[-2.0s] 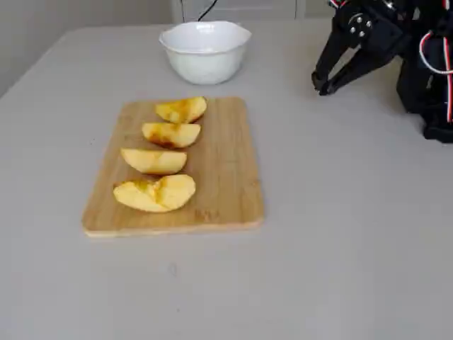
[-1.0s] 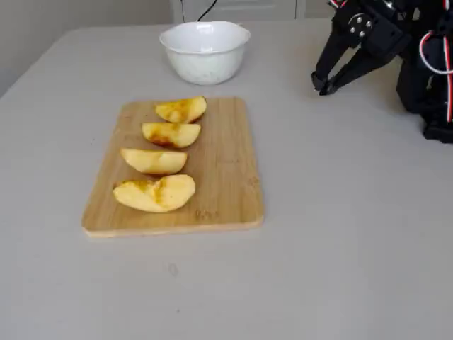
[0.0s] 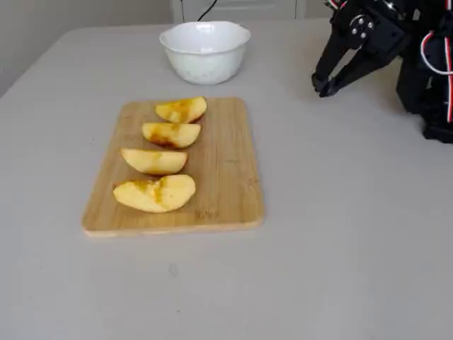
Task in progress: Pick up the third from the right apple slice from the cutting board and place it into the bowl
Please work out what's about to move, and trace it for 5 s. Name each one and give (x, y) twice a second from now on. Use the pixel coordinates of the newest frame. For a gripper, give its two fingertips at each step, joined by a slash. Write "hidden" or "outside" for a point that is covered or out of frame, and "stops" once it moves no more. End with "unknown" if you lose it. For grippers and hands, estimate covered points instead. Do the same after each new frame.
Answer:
pale yellow apple slice: (154, 161) (154, 161) (154, 161) (154, 161) (154, 161) (154, 161) (148, 94) (141, 27) hidden hidden (206, 48)
black robot gripper: (316, 90)/(323, 96) (261, 83)/(278, 83) (206, 76)/(233, 70) (160, 80)/(195, 67) (153, 126)/(188, 106) (146, 172)/(180, 145) outside outside outside outside (182, 33)/(210, 41)

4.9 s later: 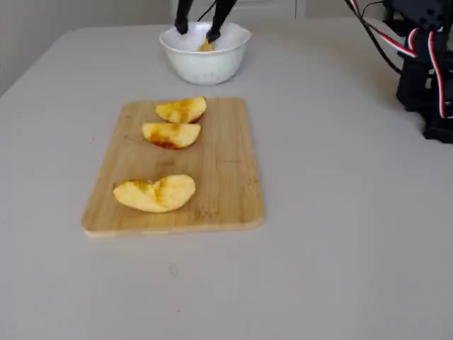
black robot gripper: (182, 33)/(210, 41) outside outside outside (316, 91)/(322, 98) stops

